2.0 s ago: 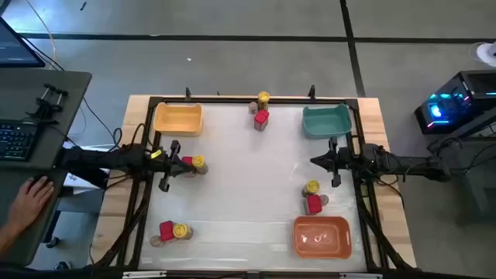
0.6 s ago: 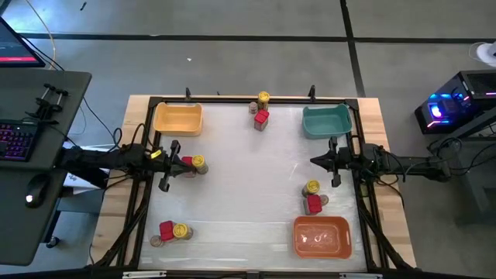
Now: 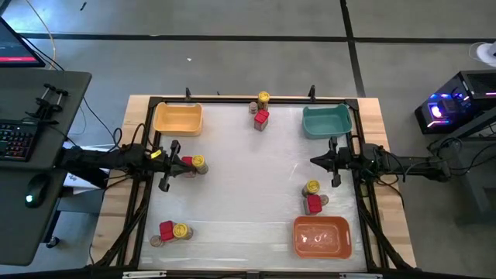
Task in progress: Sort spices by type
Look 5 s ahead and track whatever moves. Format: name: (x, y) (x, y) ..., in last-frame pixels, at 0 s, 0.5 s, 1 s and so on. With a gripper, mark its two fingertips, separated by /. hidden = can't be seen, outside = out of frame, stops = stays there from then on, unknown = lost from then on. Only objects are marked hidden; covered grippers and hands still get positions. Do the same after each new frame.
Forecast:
robot's right gripper: (310, 160)/(310, 160) (310, 160)/(310, 160) (310, 160)/(310, 160) (354, 109)/(354, 109) (321, 153)/(321, 147) (309, 176)/(322, 173) (308, 185)/(322, 182) (308, 189)/(321, 185) (309, 192)/(322, 188) (307, 190)/(320, 184) (309, 189)/(319, 185)

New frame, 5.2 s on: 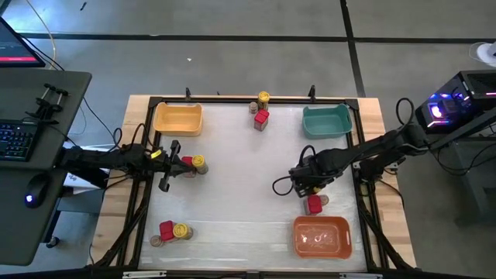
yellow-lidded spice jar: (311, 188) hidden hidden hidden hidden hidden hidden hidden hidden (332, 239) (332, 239)
robot's right gripper: (309, 188)/(318, 183) (303, 171)/(312, 164) (326, 236)/(333, 226) (333, 245)/(338, 233) (332, 245)/(336, 232) (335, 248)/(337, 234) (334, 248)/(336, 234) (334, 249)/(336, 232) (339, 252)/(340, 233) (323, 239)/(323, 220) (254, 179)/(261, 167)

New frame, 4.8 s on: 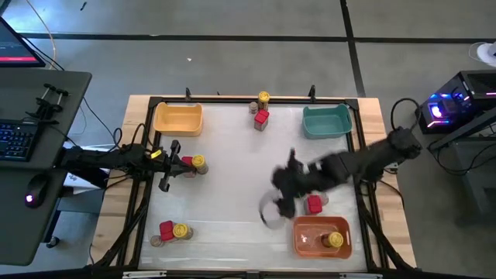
yellow-lidded spice jar: (263, 101) (263, 101) (263, 101) (263, 101) (263, 101) (263, 101) (263, 101) (263, 101) (264, 101) (261, 98) (257, 121)
robot's left gripper: (194, 169)/(194, 169) (190, 164)/(190, 164) (129, 137)/(129, 137) (173, 120)/(173, 120) (172, 114)/(172, 114) (173, 114)/(171, 114) (173, 114)/(171, 114) (174, 115)/(172, 115) (173, 114)/(172, 114) (173, 114)/(172, 115) (180, 121)/(178, 123)
robot's right gripper: (271, 200)/(275, 183) (237, 136)/(246, 129) (244, 96)/(256, 97) (257, 87)/(270, 86) (257, 92)/(270, 90) (257, 95)/(269, 93) (256, 99)/(269, 96) (256, 99)/(269, 96) (257, 99)/(266, 97) (261, 91)/(271, 87) (254, 116)/(261, 109)

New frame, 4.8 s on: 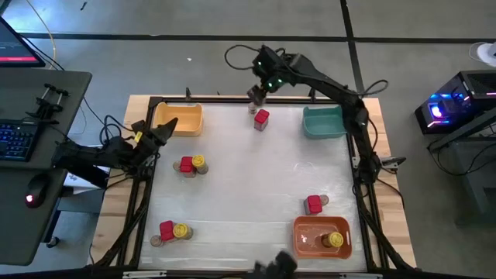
yellow-lidded spice jar: (256, 93) (260, 164) (305, 230) (307, 233) (308, 235) hidden hidden (319, 239) stops
robot's left gripper: (178, 119)/(176, 121) (188, 129)/(186, 131) (194, 139)/(190, 139) (202, 147)/(201, 147) (205, 154)/(204, 155) stops
robot's right gripper: (255, 95)/(263, 89) (258, 160)/(262, 151) (305, 232)/(306, 218) (304, 241)/(309, 228) (307, 243)/(312, 230) (311, 242)/(317, 231) (311, 243)/(318, 230) (315, 246)/(323, 231) (318, 250)/(327, 231) (322, 246)/(332, 228) (306, 230)/(306, 228)

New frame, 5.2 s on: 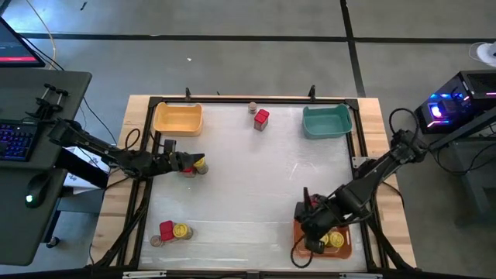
yellow-lidded spice jar: (200, 164) (200, 164) (200, 164) (200, 164) (200, 164) (200, 164) (200, 164) (200, 164) (201, 164) (208, 164) (221, 169)
robot's left gripper: (205, 156)/(204, 156) (205, 156)/(204, 157) (205, 157)/(204, 157) (205, 157)/(204, 157) (205, 154)/(203, 155) (207, 158)/(205, 163) (192, 154)/(193, 169) (196, 152)/(197, 159) (199, 157)/(199, 157) (204, 160)/(204, 160) (218, 165)/(218, 165)
robot's right gripper: (306, 232)/(306, 231) (303, 237)/(303, 237) (307, 237)/(307, 237) (315, 241)/(315, 241) (314, 241)/(314, 241) (285, 219)/(285, 219) (270, 200)/(275, 192) (273, 205)/(277, 196) (283, 190)/(283, 190) stops

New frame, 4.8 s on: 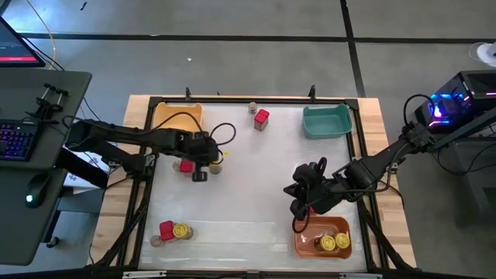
yellow-lidded spice jar: (214, 164) (231, 176) (255, 191) (261, 194) (261, 195) (261, 195) (261, 195) (261, 195) (277, 206) (297, 224) (307, 235)
robot's left gripper: (212, 162)/(212, 162) (230, 174)/(230, 174) (257, 191)/(257, 191) (249, 171)/(249, 171) (219, 152)/(219, 152) (215, 157)/(215, 157) (215, 157)/(215, 157) (215, 156)/(215, 156) (214, 154)/(214, 154) (214, 147)/(214, 147) (214, 145)/(214, 145)
robot's right gripper: (284, 190)/(284, 190) (283, 190)/(283, 190) (281, 191)/(281, 191) (278, 186)/(278, 185) (257, 196)/(258, 179) (262, 201)/(260, 184) (262, 203)/(259, 186) (259, 198)/(258, 187) (268, 202)/(268, 191) (303, 242)/(306, 230) (306, 248)/(308, 236)

